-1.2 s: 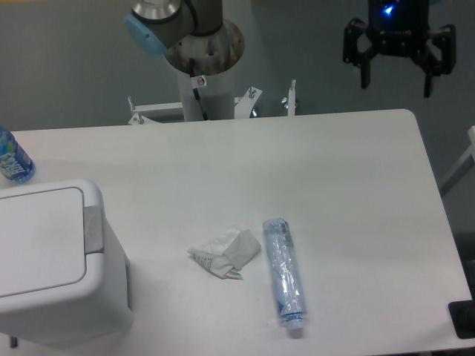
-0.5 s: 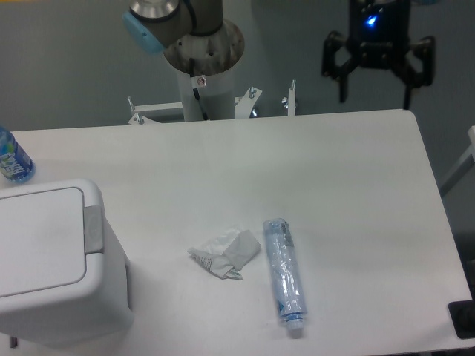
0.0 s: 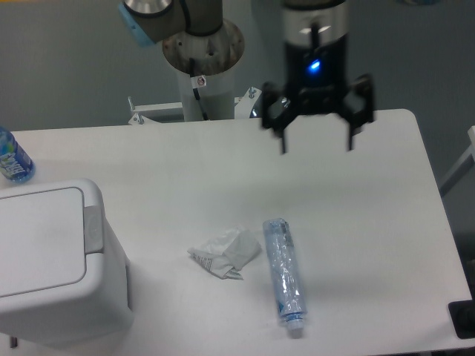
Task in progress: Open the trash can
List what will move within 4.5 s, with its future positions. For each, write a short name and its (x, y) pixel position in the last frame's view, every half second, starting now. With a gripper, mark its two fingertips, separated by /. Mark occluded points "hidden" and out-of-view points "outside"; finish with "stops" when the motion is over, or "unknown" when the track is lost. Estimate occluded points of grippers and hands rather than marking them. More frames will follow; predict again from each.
gripper: (347, 148)/(286, 153) (244, 189)/(185, 189) (177, 217)/(118, 211) (159, 228)/(100, 220) (155, 233)/(96, 225) (156, 237)/(97, 230) stops

